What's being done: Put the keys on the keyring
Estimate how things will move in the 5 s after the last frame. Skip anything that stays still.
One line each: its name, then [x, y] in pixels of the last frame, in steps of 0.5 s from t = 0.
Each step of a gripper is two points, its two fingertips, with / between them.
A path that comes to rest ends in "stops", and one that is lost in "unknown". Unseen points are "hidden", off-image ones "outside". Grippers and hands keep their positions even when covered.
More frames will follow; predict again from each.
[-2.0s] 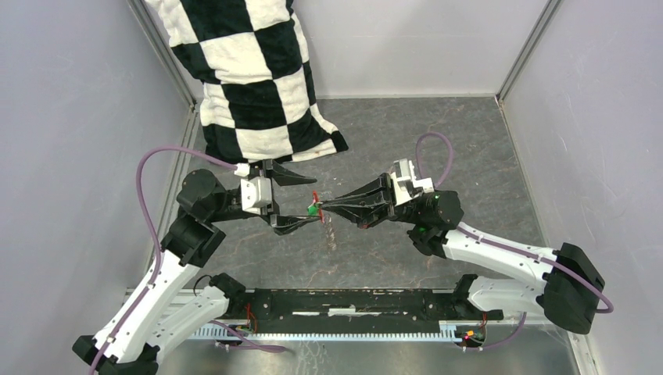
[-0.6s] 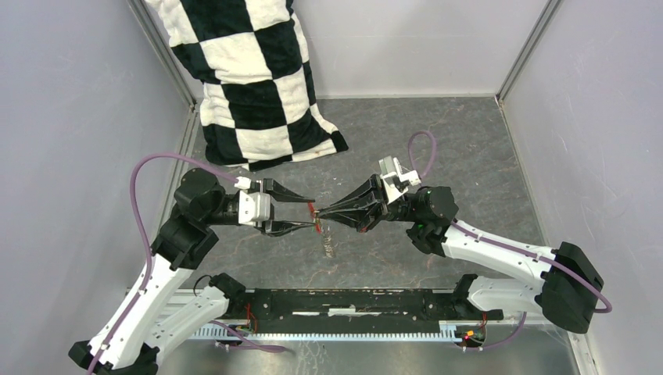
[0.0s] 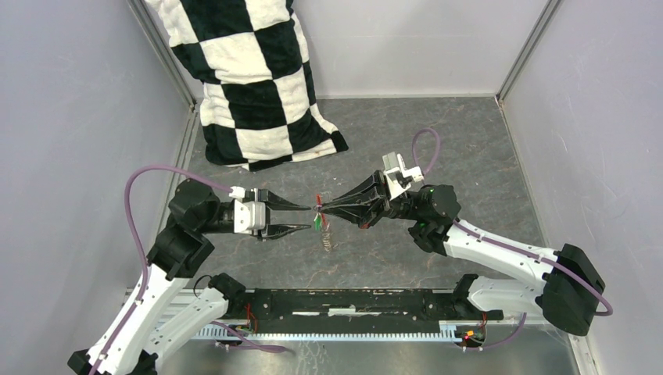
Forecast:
metal keyring with red handle: [323, 219] [325, 219] [325, 226] [328, 235] [320, 212] [315, 192] [320, 201] [323, 209] [319, 196] [320, 206] [322, 198]
key with green tag: [317, 221] [317, 218] [318, 220] [322, 222] [320, 216] [314, 208] [313, 213] [318, 222] [318, 202] hidden [317, 197]
robot's left gripper: [312, 208]/[312, 223] [318, 207]/[319, 221] [320, 212]/[320, 212] [316, 203]/[316, 240] [316, 203]/[323, 233] [293, 183]/[312, 207] [316, 208]/[324, 235] [322, 205]/[328, 233] [320, 216]/[324, 245] [324, 208]/[328, 236] [324, 202]/[331, 220]
robot's right gripper: [319, 205]/[319, 205] [320, 205]/[320, 205] [319, 206]/[319, 206] [319, 203]/[319, 203] [318, 200]/[318, 200] [320, 192]/[320, 192] [319, 188]/[319, 188] stops

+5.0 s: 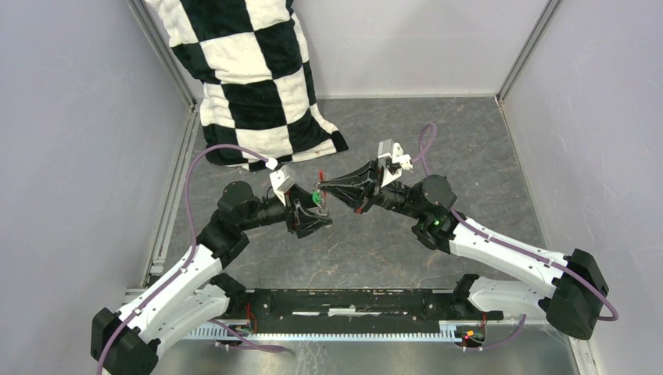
metal keyring with red handle: [322, 197] [325, 196] [326, 196] [327, 197] [325, 210] [322, 226] [322, 227] [327, 228] [338, 232] [345, 238] [344, 243]
key with green tag: [317, 197] hidden hidden [319, 208] [311, 232] [301, 263] [312, 265] [325, 262] [338, 258] [348, 261] [344, 263]
robot's left gripper: [324, 202]/[332, 219] [323, 200]/[330, 213] [325, 208]/[325, 208] [316, 189]/[316, 189] [315, 202]/[315, 202] [317, 207]/[317, 207] [316, 207]/[316, 207] [313, 209]/[308, 214] [301, 200]/[299, 225] [324, 227]/[319, 259] [327, 235]/[324, 256]
robot's right gripper: [320, 182]/[320, 182] [320, 181]/[320, 181] [321, 180]/[321, 180] [327, 213]/[333, 181] [342, 204]/[355, 176] [331, 214]/[338, 200] [325, 204]/[325, 203] [324, 202]/[324, 202] [337, 213]/[337, 213] [341, 226]/[341, 226] [341, 230]/[341, 230]

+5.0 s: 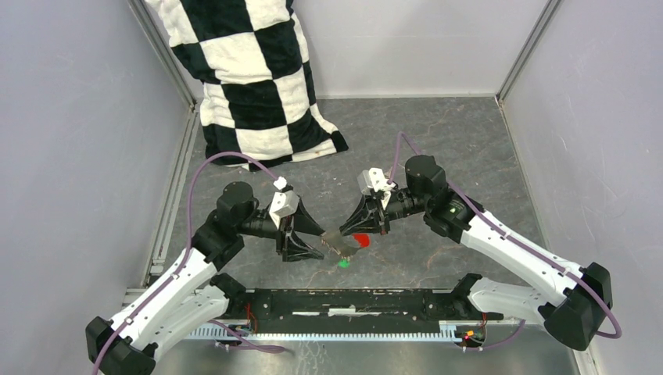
metal keyring with red handle: [344, 243] [343, 243] [344, 242] [344, 245] [342, 252] [337, 255] [333, 258] stops
key with green tag: [344, 263] [346, 265] [352, 268] [357, 273] [355, 281] [343, 284] [331, 288] stops
robot's left gripper: [327, 235]/[324, 255] [327, 233]/[326, 244] [324, 234]/[324, 236] [324, 233]/[324, 237] [316, 230]/[313, 248] [312, 222]/[309, 248] [310, 217]/[310, 240] [314, 220]/[312, 242] [313, 225]/[310, 250] [312, 230]/[310, 244] [311, 237]/[310, 238]
robot's right gripper: [341, 230]/[341, 230] [340, 231]/[340, 231] [341, 231]/[341, 231] [341, 231]/[341, 231] [341, 242]/[341, 242] [335, 240]/[335, 240] [330, 238]/[330, 238] [325, 238]/[325, 238] stops

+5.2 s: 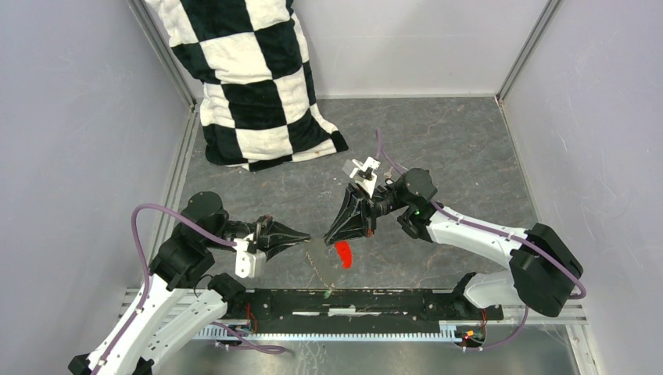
metal keyring with red handle: [328, 258] [326, 254] [323, 249] [317, 236] [318, 233] [322, 237] [324, 239] [321, 241] [321, 237] [319, 236] [313, 241]
key with green tag: [328, 292] [339, 283] [334, 279] [315, 259] [314, 259] [330, 270] [332, 268] [326, 266] [325, 262] [322, 261] [313, 263]
robot's left gripper: [310, 238]/[310, 238] [313, 237]/[313, 237] [317, 236]/[317, 236] [319, 230]/[319, 230] [319, 228]/[319, 228] [317, 216]/[318, 235] [316, 224]/[316, 234] [318, 228]/[318, 236] [319, 230]/[319, 230] [313, 234]/[313, 234] [308, 244]/[308, 244]
robot's right gripper: [324, 239]/[324, 239] [325, 237]/[320, 225] [330, 226]/[327, 206] [322, 232]/[320, 215] [318, 228]/[318, 225] [321, 227]/[321, 227] [323, 229]/[323, 229] [320, 228]/[320, 228] [319, 230]/[319, 230] [326, 239]/[326, 220] [334, 239]/[335, 218]

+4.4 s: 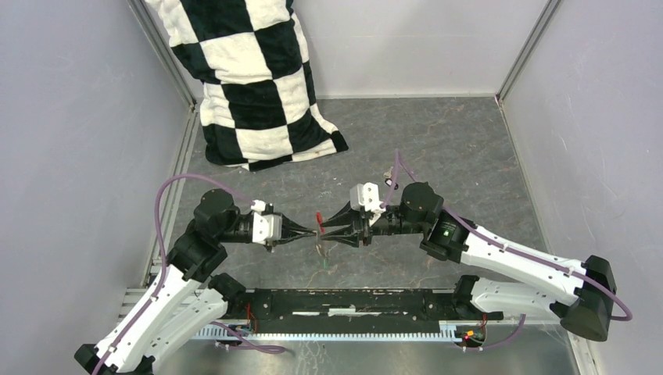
metal keyring with red handle: [320, 234] [314, 240] [310, 248] [315, 254] [324, 253] [319, 241] stops
key with green tag: [324, 260] [316, 262] [308, 272] [319, 273] [326, 295] [317, 262] [322, 277] [316, 264] [316, 266] [316, 268] [321, 273]
key with black tag: [391, 180] [391, 180] [391, 180] hidden [391, 180] [390, 179] [385, 182] [382, 189] [380, 197] [379, 204] [377, 209]
robot's left gripper: [316, 232]/[316, 232] [309, 241]/[309, 241] [308, 247]/[308, 247] [311, 249]/[311, 249] [318, 240]/[318, 240] stops
robot's right gripper: [320, 236]/[320, 226] [334, 238]/[335, 217] [337, 237]/[344, 205] [371, 190]/[390, 177] [390, 192]/[409, 184] [392, 189]/[409, 183] [384, 185]/[390, 182] [385, 198]/[385, 198] [384, 216]/[392, 211] [374, 213]/[383, 207] [378, 210]/[386, 206]

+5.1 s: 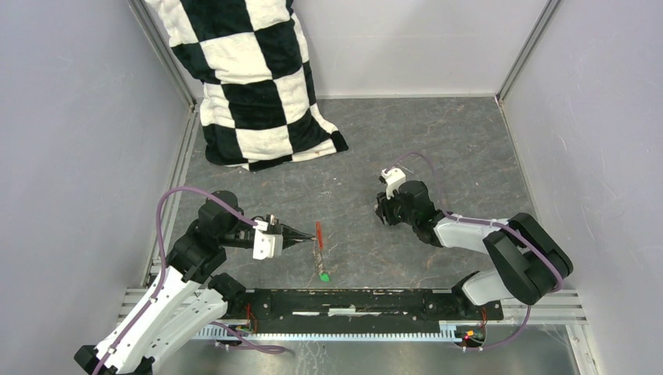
key with black tag: [377, 209] [379, 210] [382, 213] [359, 221] [343, 233] [332, 240] [325, 246] [324, 248] stops
robot's left gripper: [314, 238]/[314, 238] [314, 238]/[314, 238] [314, 238]/[314, 238] [317, 242]/[317, 242] [318, 246]/[318, 246] [317, 250]/[317, 250] stops
robot's right gripper: [377, 211]/[385, 206] [378, 209]/[381, 207] [379, 205]/[379, 205] [358, 221]/[358, 221] [334, 242]/[334, 242] [328, 246]/[328, 246] [322, 249]/[322, 249] [321, 250]/[321, 250] stops

